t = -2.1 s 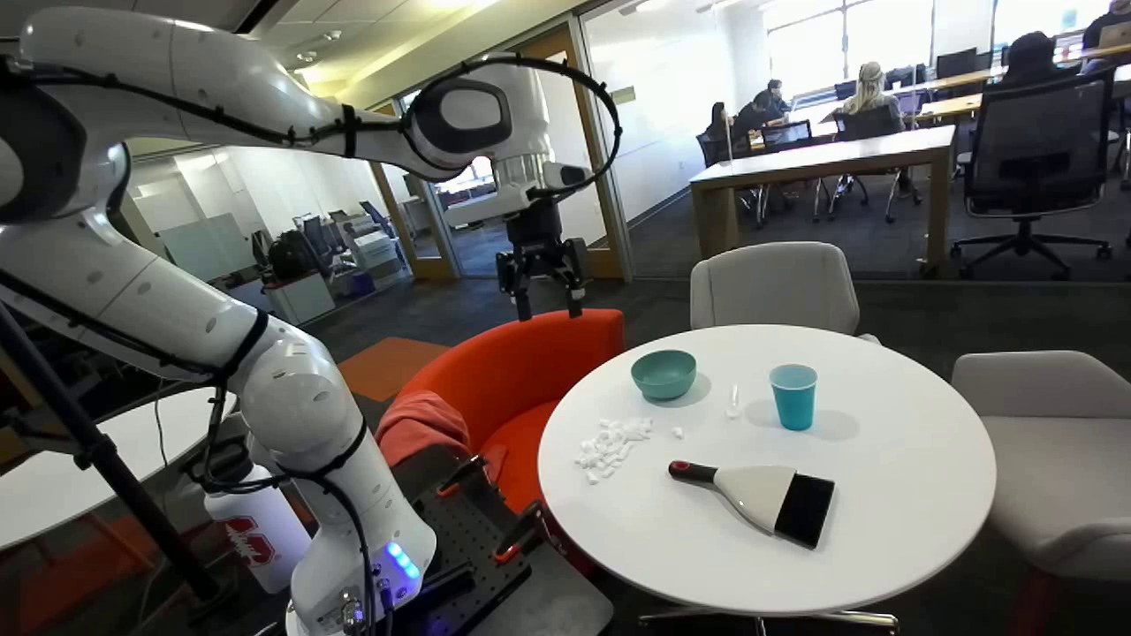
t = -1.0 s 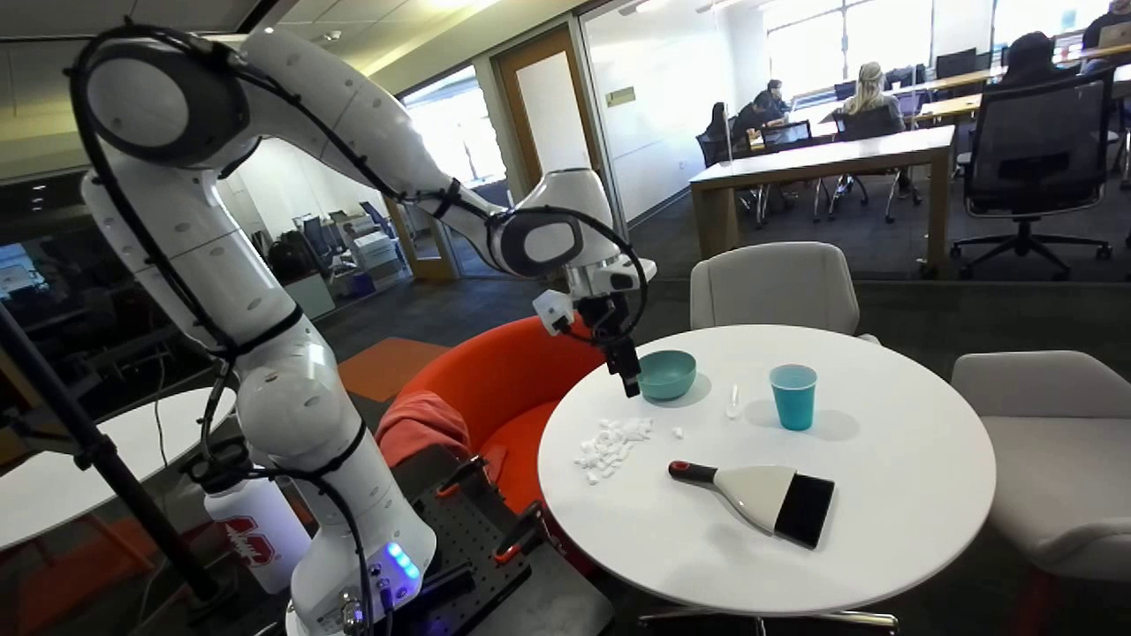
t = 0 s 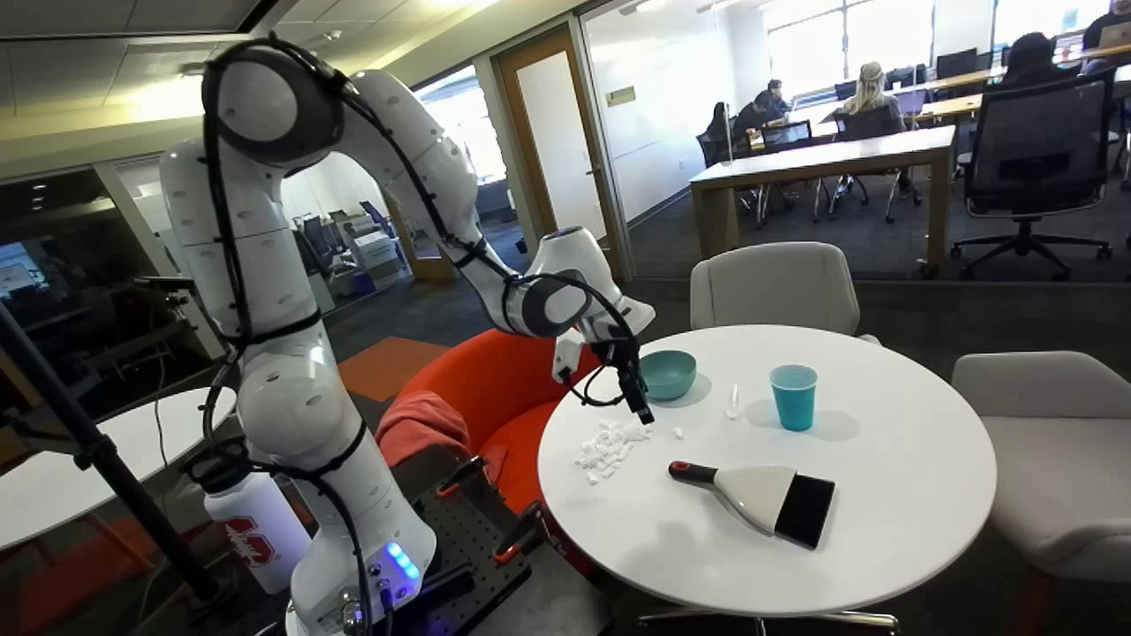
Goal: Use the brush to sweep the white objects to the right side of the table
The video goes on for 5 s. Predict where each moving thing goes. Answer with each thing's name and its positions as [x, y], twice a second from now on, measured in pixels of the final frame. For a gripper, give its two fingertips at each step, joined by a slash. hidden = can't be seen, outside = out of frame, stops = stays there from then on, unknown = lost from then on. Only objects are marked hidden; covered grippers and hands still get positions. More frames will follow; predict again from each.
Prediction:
hand brush with black bristles: [760, 496] [760, 496] [760, 496] [760, 496] [760, 496] [760, 496] [760, 496] [761, 495] [763, 488] [757, 489] [745, 478]
gripper: [651, 420]/[644, 392] [674, 451]/[674, 420] [673, 462]/[675, 431] [677, 464]/[686, 433] [688, 470]/[699, 439] [703, 477]/[713, 448] [709, 483]/[717, 454] [716, 494]/[724, 468] [724, 485]/[727, 473] [716, 488]/[719, 476] [706, 466]/[706, 454]

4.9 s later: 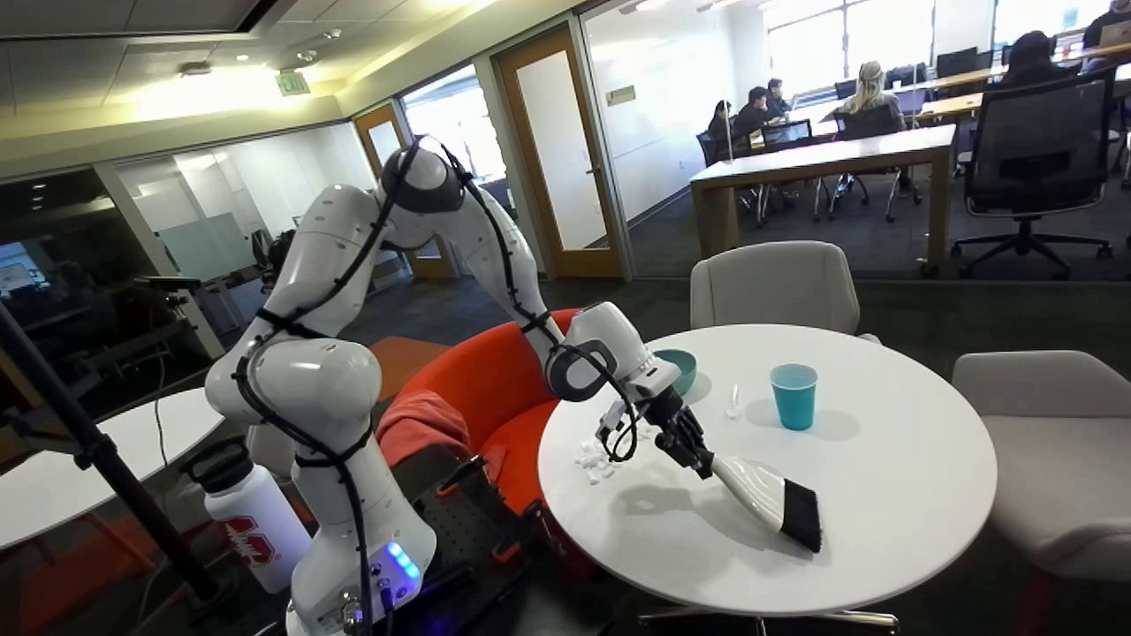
hand brush with black bristles: [753, 489] [723, 449] [689, 410] [660, 383] [637, 368] [594, 358] [568, 356] [557, 361] [553, 372] [557, 376] [551, 388]
gripper: [710, 475]/[711, 463] [687, 438]/[682, 429] [659, 410]/[647, 403] [637, 382]/[622, 378] [622, 367]/[606, 364] [594, 361]/[576, 361] [570, 357]/[552, 359] [569, 356]/[552, 360] [568, 367]/[553, 375] [574, 369]/[559, 378] [570, 377]/[557, 387]

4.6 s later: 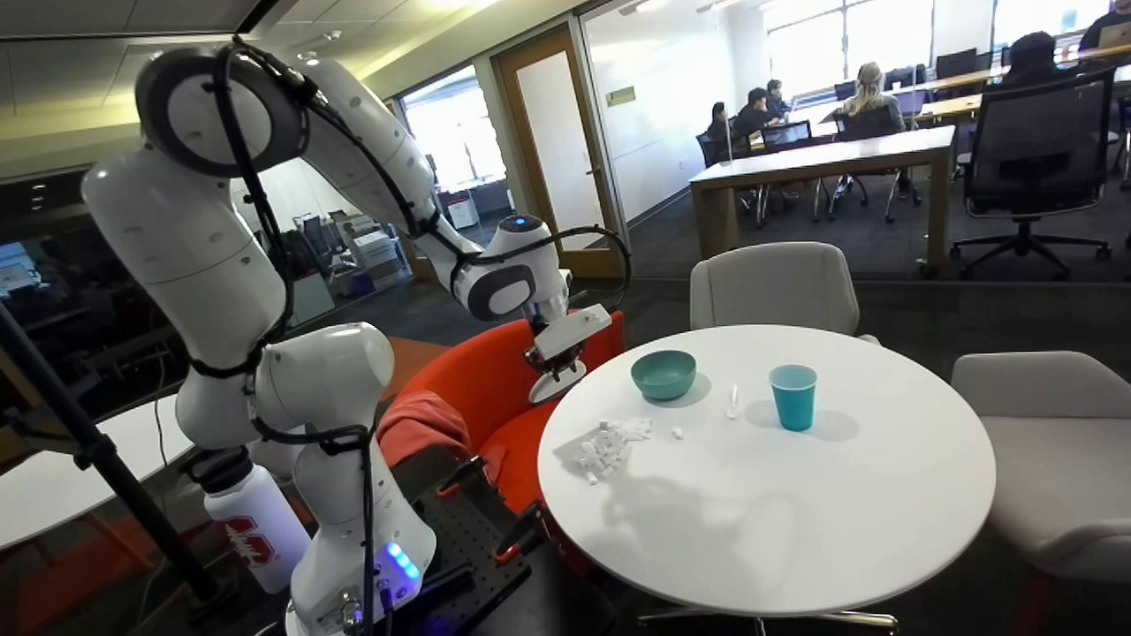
hand brush with black bristles: [557, 376] [550, 391] [555, 402] [565, 411] [571, 412] [577, 417] [593, 431] [610, 446] [640, 461] [645, 450] [605, 403]
pile of small white pieces: [611, 447] [611, 447] [611, 447] [611, 447] [611, 447] [611, 447] [617, 453] [623, 459] [647, 479] [655, 484] [656, 484]
gripper: [574, 370]/[559, 378] [570, 379]/[557, 389] [576, 387]/[563, 397] [587, 394]/[574, 404] [592, 396]/[580, 405] [599, 400]/[588, 410] [616, 412]/[605, 423] [640, 431]/[628, 442] [670, 446]/[656, 458] [674, 435]/[659, 447] [631, 385]/[617, 395]

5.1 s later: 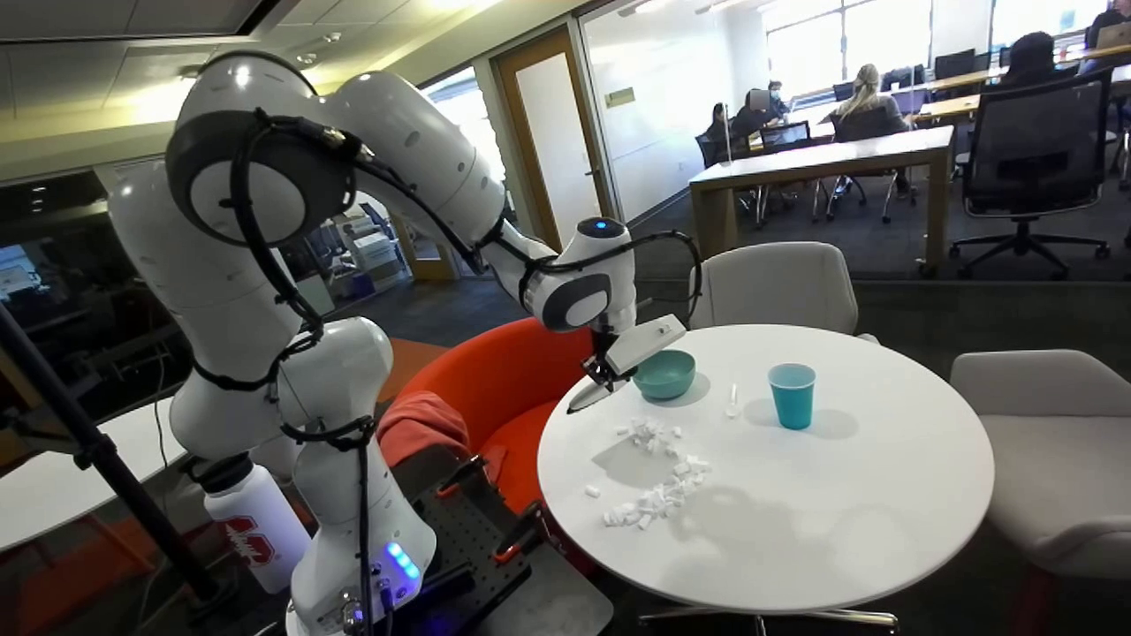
hand brush with black bristles: [594, 390] [590, 388] [606, 401] [629, 406] [638, 419] [650, 444] [677, 467] [651, 426] [601, 387] [584, 396] [588, 414]
pile of small white pieces: [656, 484] [656, 484] [656, 484] [657, 484] [659, 486] [667, 494] [679, 509] stops
gripper: [626, 379]/[611, 389] [609, 376]/[596, 385] [623, 386]/[610, 396] [646, 393]/[633, 402] [654, 408]/[640, 417] [678, 439]/[661, 449] [699, 456]/[681, 467] [667, 415]/[648, 424] [616, 378]/[601, 387] [589, 383]/[576, 393] [606, 406]/[594, 416]

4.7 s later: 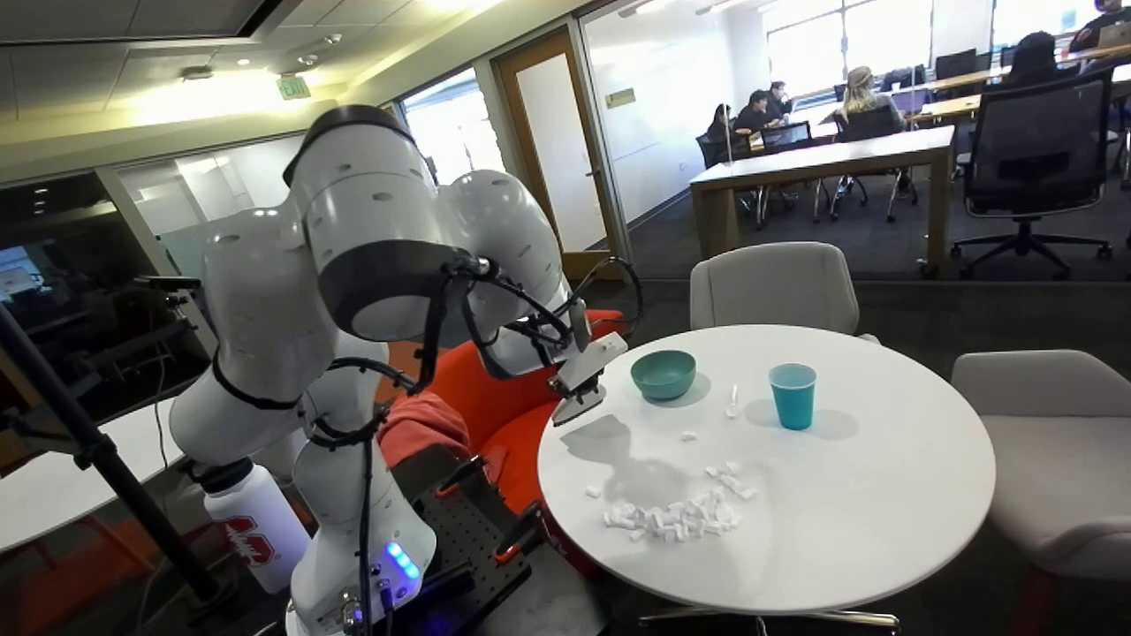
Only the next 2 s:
hand brush with black bristles: [580, 401] [592, 420] [604, 439] [611, 447] [617, 452]
gripper: [593, 389]/[580, 399] [612, 415]/[600, 425] [632, 445]/[620, 453] [652, 442]/[624, 460] [630, 417]/[591, 435]

